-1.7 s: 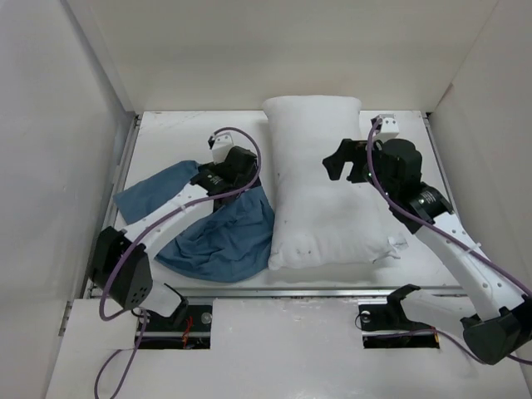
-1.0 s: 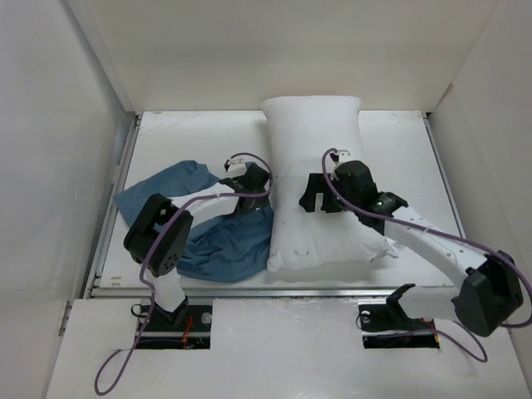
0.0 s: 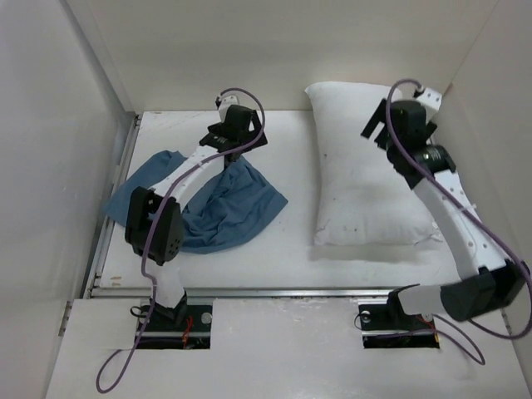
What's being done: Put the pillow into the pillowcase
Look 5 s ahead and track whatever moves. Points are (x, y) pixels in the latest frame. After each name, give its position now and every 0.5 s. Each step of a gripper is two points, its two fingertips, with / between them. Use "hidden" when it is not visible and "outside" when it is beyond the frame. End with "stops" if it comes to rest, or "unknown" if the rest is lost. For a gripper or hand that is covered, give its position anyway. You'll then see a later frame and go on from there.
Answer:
white pillow: (370, 165) (361, 164) (353, 165) (350, 166) (353, 171) (358, 176) (357, 177) (357, 178) (374, 182) (385, 187) (387, 191)
robot's left gripper: (231, 147)/(259, 138) (225, 169)/(253, 161) (308, 209)/(330, 218) (358, 224)/(375, 245) (271, 169)/(303, 173) (228, 160)/(257, 150) (222, 182)/(249, 170) (202, 181)/(228, 165) (214, 185)/(240, 173) (231, 185)/(251, 176) (244, 180)/(252, 177)
robot's right gripper: (372, 126)/(401, 141) (358, 126)/(384, 134) (308, 120)/(332, 120) (302, 126)/(325, 122) (325, 140)/(352, 142) (356, 183)/(384, 194) (317, 147)/(348, 144) (277, 135)/(298, 128) (316, 125)/(316, 125) (332, 128)/(332, 128) (332, 130)/(332, 130)

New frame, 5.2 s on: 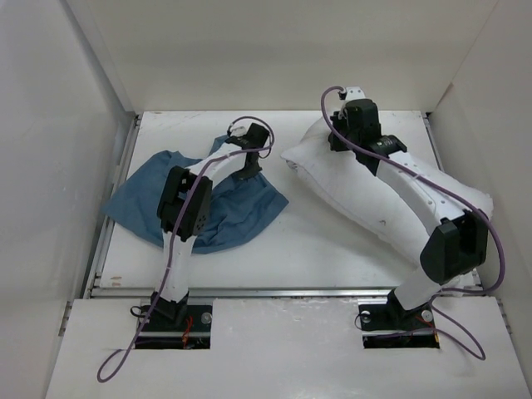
white pillow: (387, 192) (393, 198) (384, 203) (365, 210) (357, 215) (354, 219) (350, 222) (350, 222) (347, 222) (353, 223) (348, 225)
blue pillowcase: (197, 198) (200, 200) (201, 200) (194, 203) (190, 205) (189, 207) (188, 210) (188, 210) (188, 210) (190, 212) (192, 213)
robot's left gripper: (246, 177)/(247, 177) (243, 153)/(244, 153) (249, 158)/(250, 158) (251, 158)/(252, 158) (252, 165)/(253, 165) (254, 161)/(255, 161) (258, 158)/(259, 158) (250, 154)/(251, 154) (249, 154)/(250, 154) (250, 157)/(251, 157) (260, 148)/(261, 147)
robot's right gripper: (332, 137)/(332, 137) (339, 147)/(339, 147) (317, 142)/(317, 142) (281, 172)/(281, 172) (263, 187)/(263, 187) (270, 202)/(270, 202) (253, 212)/(260, 205) (274, 177)/(301, 166) (262, 175)/(280, 163) (277, 174)/(278, 174) (259, 195)/(260, 195)

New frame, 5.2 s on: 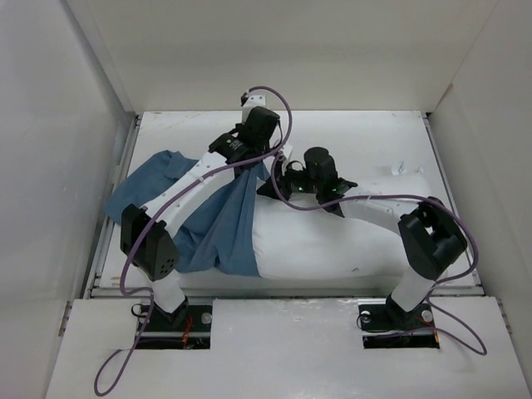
white pillow: (343, 227) (347, 227) (354, 210) (356, 208) (357, 208) (357, 205) (351, 202) (345, 198) (350, 193) (354, 192) (354, 193)
blue pillowcase: (193, 214) (194, 192) (204, 169) (208, 169) (208, 169) (208, 165) (208, 165) (211, 165) (233, 157) (248, 153) (248, 155)
robot's left gripper: (259, 146)/(260, 146) (295, 169)/(296, 169) (298, 178)/(315, 181) (247, 176)/(281, 171) (226, 199)/(256, 191) (243, 186)/(244, 186) (286, 185)/(288, 185) (310, 190)/(311, 190) (329, 229)/(329, 229) (268, 196)/(299, 194) (267, 189)/(299, 189)
robot's right gripper: (256, 192)/(256, 191) (280, 159)/(280, 159) (290, 134)/(304, 138) (318, 146)/(344, 151) (291, 197)/(316, 182) (281, 190)/(286, 187) (293, 164)/(293, 164) (294, 162)/(294, 162) (317, 139)/(317, 139) (313, 140)/(313, 140) (312, 143)/(312, 143)

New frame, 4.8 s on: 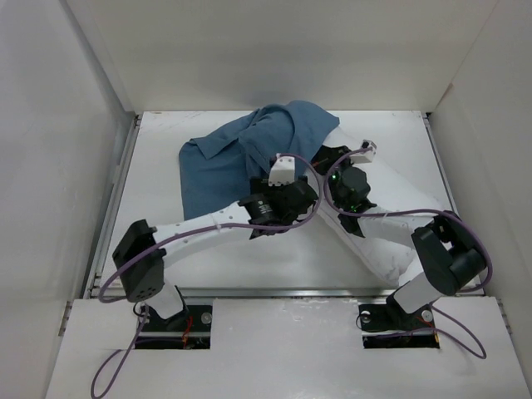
white pillow: (354, 193) (354, 194) (354, 195) (354, 195) (358, 194) (361, 195) (363, 196) (350, 198) (273, 209) (268, 214) (269, 214)
blue pillowcase: (248, 155) (248, 155) (248, 155) (247, 156) (249, 157) (248, 157) (252, 162) (255, 160) (264, 136) (261, 135) (257, 134)
robot's left gripper: (263, 196)/(294, 196) (266, 172)/(299, 171) (271, 167)/(301, 168) (303, 172)/(305, 172) (330, 186)/(330, 186) (313, 198)/(335, 205) (295, 171)/(325, 181) (282, 172)/(310, 173) (264, 142)/(291, 141) (254, 145)/(287, 146) (295, 171)/(326, 180)
robot's right gripper: (313, 141)/(313, 141) (311, 143)/(311, 143) (314, 143)/(314, 143) (316, 144)/(316, 144) (318, 143)/(318, 143) (310, 151)/(321, 160) (359, 138)/(382, 157) (351, 155)/(371, 166) (282, 192)/(302, 192) (317, 179)/(343, 183) (357, 174)/(382, 186)

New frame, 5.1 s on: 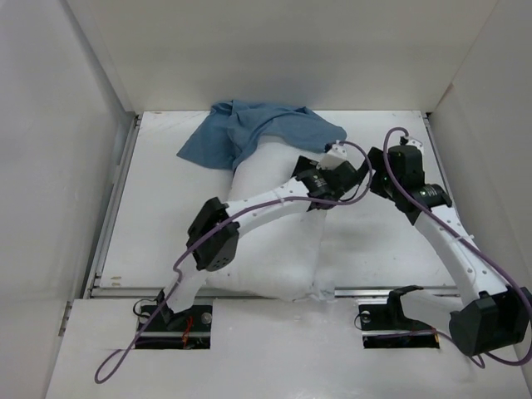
white pillow: (269, 214) (265, 207) (258, 204) (261, 204) (266, 205) (267, 205) (259, 198) (253, 193) (252, 197) stops
blue pillowcase: (257, 134) (256, 134) (253, 135) (251, 134) (249, 132) (249, 131) (261, 132) (271, 133) (267, 132) (263, 130) (261, 127)
robot's left gripper: (294, 181)/(322, 191) (299, 180)/(301, 180) (288, 163)/(290, 163) (283, 162)/(285, 162) (276, 158)/(278, 158) (271, 159)/(273, 160) (271, 157)/(273, 157) (276, 151)/(278, 151) (273, 154)/(276, 154) (271, 153)/(273, 153) (269, 151)/(271, 151)
robot's right gripper: (356, 174)/(381, 187) (351, 182)/(375, 192) (321, 174)/(343, 177) (325, 155)/(343, 161) (315, 160)/(334, 162) (316, 157)/(323, 158) (295, 189)/(295, 189) (308, 208)/(317, 205) (313, 170)/(336, 171) (298, 159)/(298, 159) (311, 167)/(327, 166)

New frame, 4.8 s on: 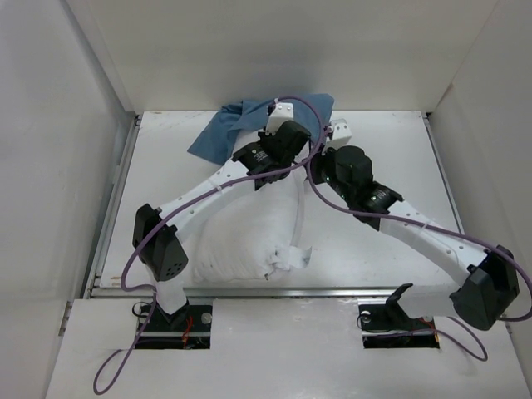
white pillow: (253, 199) (258, 198) (260, 199) (259, 199) (256, 198) (246, 172) (249, 171) (253, 185) (258, 190) (257, 189) (230, 184)
blue pillowcase: (261, 129) (261, 124) (251, 123) (247, 124) (248, 127) (317, 167) (343, 180) (347, 184) (347, 190) (347, 189) (330, 185)
robot's left gripper: (271, 152)/(273, 152) (266, 148)/(269, 148) (264, 149)/(267, 149) (264, 150)/(266, 150) (266, 145)/(268, 146) (271, 146)/(273, 146) (269, 164)/(271, 164) (248, 156)/(283, 155) (251, 168)/(284, 167) (281, 181)/(282, 181) (282, 149)/(283, 149)
robot's right gripper: (303, 159)/(305, 159) (307, 174)/(328, 174) (305, 139)/(324, 142) (306, 135)/(320, 141) (291, 150)/(291, 150) (253, 232)/(253, 232) (260, 232)/(262, 226) (295, 211)/(315, 194) (306, 189)/(333, 188) (319, 184)/(322, 184) (281, 164)/(281, 164)

